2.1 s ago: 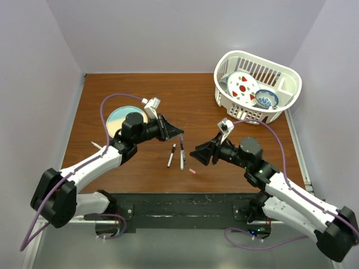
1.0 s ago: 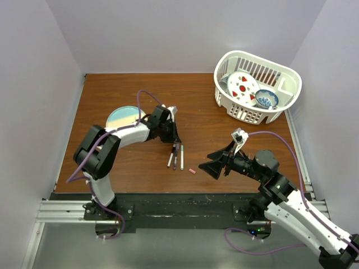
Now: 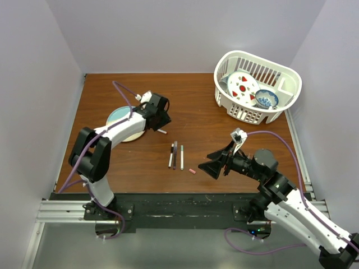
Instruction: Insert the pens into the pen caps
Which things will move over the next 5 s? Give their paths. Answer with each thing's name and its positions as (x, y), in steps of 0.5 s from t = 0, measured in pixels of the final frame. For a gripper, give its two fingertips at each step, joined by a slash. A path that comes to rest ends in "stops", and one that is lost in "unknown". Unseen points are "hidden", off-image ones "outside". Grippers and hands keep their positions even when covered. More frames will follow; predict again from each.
white pen with red tip: (158, 130) (158, 130) (158, 130) (158, 129) (163, 133) (180, 143) (189, 143) (192, 142) (192, 143) (195, 143) (198, 148)
robot's left gripper: (161, 126)/(168, 121) (158, 128)/(163, 124) (157, 129)/(160, 126) (157, 131)/(160, 129) (160, 131)/(160, 131) (182, 141)/(182, 141) (189, 142)/(189, 142) (192, 142)/(192, 142) (191, 143)/(191, 143) (155, 133)/(166, 129) (104, 149)/(114, 140)
robot's right gripper: (199, 165)/(207, 156) (200, 165)/(208, 156) (200, 164)/(209, 155) (200, 164)/(209, 155) (199, 163)/(208, 156) (195, 157)/(205, 154) (188, 151)/(196, 148) (187, 149)/(193, 147) (187, 147)/(188, 147) (192, 146)/(193, 146) (196, 151)/(197, 151)

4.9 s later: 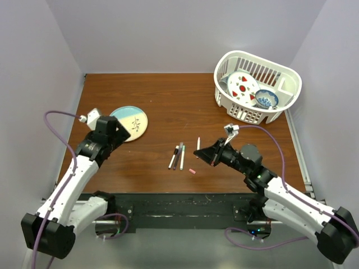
white pen with red tip: (198, 147) (200, 148) (199, 150) (199, 150) (200, 150) (201, 150) (203, 150) (206, 149) (212, 146) stops
red pen cap: hidden (101, 160) (101, 160) (101, 160) (101, 161) (102, 163) hidden (141, 137) (152, 142) hidden (155, 152)
robot's left gripper: (111, 144)/(126, 133) (97, 162)/(104, 154) (92, 162)/(98, 154) (93, 164)/(100, 155) (93, 167)/(98, 160) (99, 168)/(103, 163) (107, 156)/(107, 156) (143, 143)/(144, 143) (147, 147)/(148, 148) (149, 156)/(150, 157) (148, 145)/(154, 152)
robot's right gripper: (195, 151)/(195, 151) (196, 153)/(196, 152) (195, 154)/(196, 154) (195, 154)/(196, 154) (197, 155)/(197, 154) (198, 155)/(198, 155) (199, 154)/(199, 154) (202, 153)/(202, 152) (208, 150)/(208, 149) stops

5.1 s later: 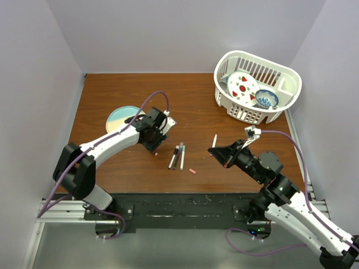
white pen with red tip: (214, 145) (215, 145) (219, 144) (220, 143) (220, 144) (204, 148) (177, 160) (176, 156) stops
red pen cap: (155, 152) (155, 152) hidden hidden (165, 152) (172, 126) (170, 128) (169, 129) (168, 130) stops
robot's left gripper: (145, 141)/(152, 149) (147, 139)/(154, 149) (150, 145)/(154, 155) (153, 150)/(154, 155) (162, 156)/(162, 156) (173, 129)/(173, 130) (173, 131)/(173, 131) (171, 132)/(171, 132) (171, 133)/(171, 133) (171, 134)/(171, 134) (171, 136)/(171, 136)
robot's right gripper: (209, 148)/(210, 148) (210, 148)/(211, 148) (215, 147)/(215, 147) (216, 146)/(216, 146) (215, 146)/(216, 146) (198, 152)/(198, 151) (174, 165)/(174, 164) (173, 158)/(173, 158) stops

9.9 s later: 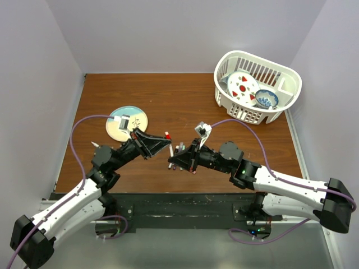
white pen with red tip: (172, 154) (171, 154) (170, 153) (170, 153) (170, 154) (168, 154) (165, 153) (162, 151) (167, 143) (164, 149) (165, 153)
red pen cap: (168, 136) (168, 139) (167, 139) (168, 142) (167, 144) (164, 144) (160, 144) (156, 143) (163, 132) (163, 139) (168, 145)
robot's left gripper: (170, 139)/(170, 140) (171, 143)/(171, 143) (173, 143)/(175, 150) (173, 130)/(176, 136) (175, 136)/(176, 137) (169, 141)/(169, 141) (162, 138)/(163, 139) (162, 136)/(162, 136) (170, 124)/(170, 125) (167, 134)/(168, 134) (161, 140)/(172, 140)
robot's right gripper: (169, 159)/(169, 158) (169, 158)/(169, 158) (168, 158)/(168, 157) (168, 159)/(169, 159) (168, 160)/(168, 160) (165, 160)/(166, 160) (163, 155)/(163, 155) (162, 154)/(163, 154) (172, 150)/(176, 145) (188, 166)/(195, 155) (191, 165)/(199, 155)

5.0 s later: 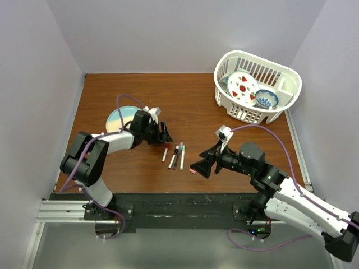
thick white pen with pink tip: hidden (100, 147) (100, 147) (100, 147) (104, 148) (124, 137) (166, 137) (170, 141) (170, 141) (168, 141) (166, 139)
robot's left gripper: (162, 141)/(172, 141) (131, 130)/(142, 127) (102, 149)/(110, 142) (99, 153)/(105, 147) (103, 150)/(103, 150) (119, 136)/(119, 136) (166, 141)/(166, 141) (170, 145)/(170, 145) (172, 145)/(173, 146) (173, 146)/(173, 146) (160, 136)/(160, 136)
robot's right gripper: (190, 165)/(199, 155) (192, 165)/(201, 154) (195, 165)/(203, 154) (194, 165)/(202, 154) (193, 165)/(201, 154) (185, 153)/(194, 148) (171, 137)/(181, 134) (170, 131)/(172, 130) (168, 132)/(168, 132) (165, 138)/(169, 135) (185, 151)/(192, 144)

